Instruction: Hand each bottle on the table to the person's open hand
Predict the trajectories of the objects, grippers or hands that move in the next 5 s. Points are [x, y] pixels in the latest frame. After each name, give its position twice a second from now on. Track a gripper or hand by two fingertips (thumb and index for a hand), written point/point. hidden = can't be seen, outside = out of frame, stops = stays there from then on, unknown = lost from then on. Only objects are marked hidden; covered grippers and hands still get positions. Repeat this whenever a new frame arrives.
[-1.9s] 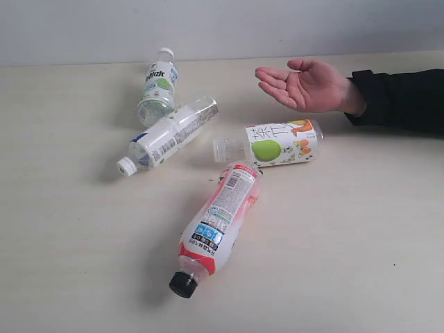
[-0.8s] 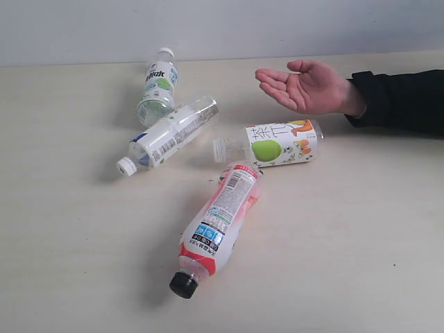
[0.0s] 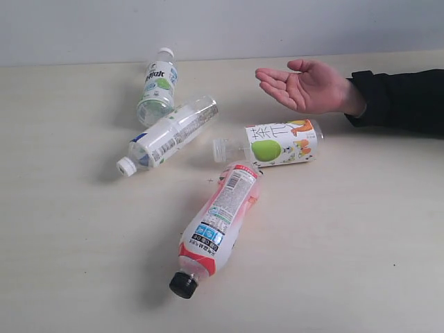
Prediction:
clear bottle with green lime label: [158, 88] [158, 88] [158, 88] [158, 88] [158, 88] [158, 88] [158, 87] [154, 84] [149, 69] [164, 75] [180, 92]
person's hand: [288, 65]/[256, 70] [288, 65]/[256, 71] [288, 65]/[255, 72] [287, 66]/[255, 73] [288, 67]/[255, 75] stops
robot's left gripper: outside [38, 0]/[39, 0] [117, 19]/[117, 19] [141, 47]/[141, 47] [149, 49]/[150, 49] [138, 71]/[184, 71] [143, 84]/[188, 83] [149, 93]/[183, 93] [141, 71]/[170, 71] [147, 77]/[179, 78] [148, 83]/[191, 87]

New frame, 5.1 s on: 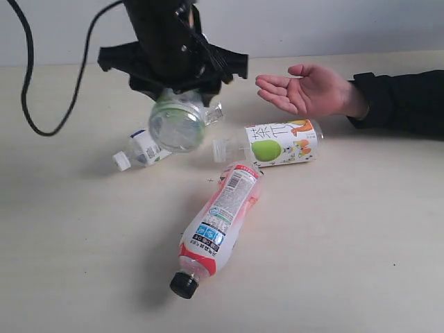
clear bottle with green lime label: [183, 96] [340, 96] [333, 90] [325, 84] [304, 85] [300, 78] [301, 80] [303, 80] [307, 79] [311, 76] hidden
person's hand: [289, 69]/[257, 78] [289, 69]/[257, 78] [289, 69]/[257, 78] [289, 69]/[257, 78] [289, 69]/[257, 78] [290, 68]/[258, 78] [291, 67]/[259, 78] [293, 64]/[261, 78] [297, 59]/[266, 74] [302, 54]/[268, 64] [403, 15]/[387, 30]
robot's left gripper: [167, 95]/[211, 98] [322, 111]/[372, 100] [318, 73]/[356, 49] [321, 96]/[350, 69] [298, 99]/[326, 74] [297, 91]/[324, 66] [296, 96]/[323, 71] [288, 101]/[332, 64] [279, 70]/[334, 40] [288, 56]/[295, 56] [287, 40]/[288, 40]

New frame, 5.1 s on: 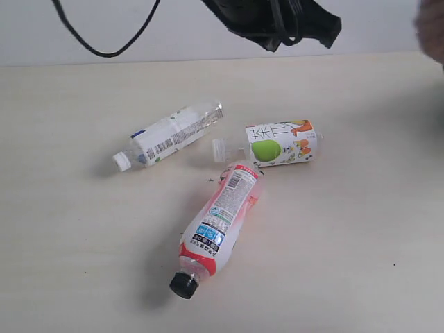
pink bottle with black cap: [219, 224] [219, 224] [219, 224] [219, 224] [219, 224] [219, 224] [219, 224] [219, 224] [216, 225] [204, 229] [207, 218]
person's hand: [429, 6]/[416, 22] outside outside [403, 18]/[388, 36] [279, 67]/[258, 67] [278, 80]/[256, 80] stops
robot's left gripper: [278, 44]/[278, 44] [197, 87]/[197, 87] [137, 104]/[138, 104] [140, 100]/[140, 101] [145, 98]/[145, 98] [140, 104]/[140, 104] [184, 136]/[185, 136] [213, 170]/[259, 194] [209, 179]/[254, 203] [204, 207]/[246, 230] [191, 223]/[220, 245]

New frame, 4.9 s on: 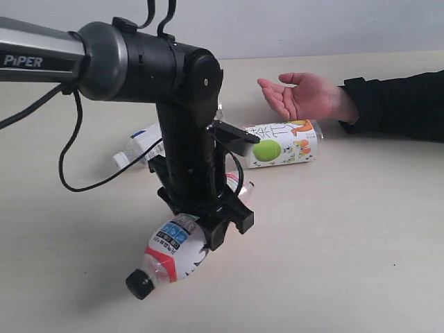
pink bottle with black cap: [194, 232] [293, 124] [334, 51] [314, 61] [307, 66] [299, 71] [296, 74] [296, 76] [297, 79] stops
person's hand: [279, 77]/[258, 80] [279, 78]/[257, 81] [280, 79]/[257, 82] [279, 77]/[257, 81] [282, 74]/[260, 82] [284, 71]/[262, 83] [286, 69]/[264, 84] [288, 69]/[264, 85] [289, 69]/[264, 87] stops
robot's left gripper: [195, 223]/[223, 245] [287, 124]/[328, 127] [330, 50]/[373, 40] [307, 68]/[339, 52] [296, 75]/[324, 56] [291, 77]/[319, 60] [290, 87]/[317, 70] [290, 88]/[320, 69] [289, 89]/[323, 68] [285, 95]/[328, 70] [283, 100]/[330, 73]

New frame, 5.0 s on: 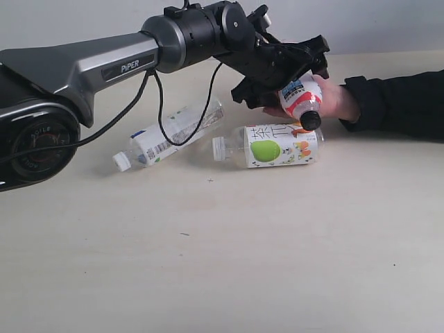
pink bottle with black cap: [292, 81] [326, 67] [360, 52] [394, 37] hidden hidden hidden hidden hidden hidden hidden
person's hand: [289, 72]/[262, 92] [317, 54]/[294, 70] [346, 36]/[325, 49] [375, 17]/[357, 28] outside outside outside outside outside outside [287, 42]/[264, 39]
robot's left gripper: [283, 99]/[330, 73] [276, 83]/[329, 61] [273, 78]/[301, 75] [275, 59]/[275, 60] [224, 112]/[224, 112] [161, 109]/[162, 109] [143, 97]/[143, 98] [144, 95]/[144, 95] [163, 99]/[163, 99] [168, 107]/[168, 107] [170, 109]/[170, 109]

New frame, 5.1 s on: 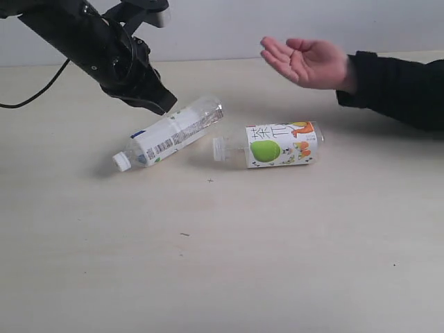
clear bottle with white and blue label: [171, 135] [171, 135] [171, 135] [172, 135] [173, 135] [187, 127] [256, 88] [325, 49] [341, 29] [326, 43] [309, 67]
person's hand: [287, 42]/[264, 39] [276, 65]/[253, 65] [277, 65]/[252, 67] [277, 65]/[252, 68] [276, 66]/[252, 68] [276, 66]/[253, 67] [278, 65]/[253, 67] [279, 64]/[254, 67] [277, 68]/[252, 71] [277, 69]/[252, 73] [279, 69]/[255, 76]
robot's left gripper: [170, 107]/[171, 107] [160, 73]/[190, 91] [162, 97]/[187, 118] [160, 111]/[183, 133] [161, 131]/[182, 153] [161, 137]/[179, 155] [155, 84]/[182, 100] [310, 55]/[359, 52] [333, 46]/[377, 26] [320, 66]/[353, 41] [305, 89]/[334, 64]

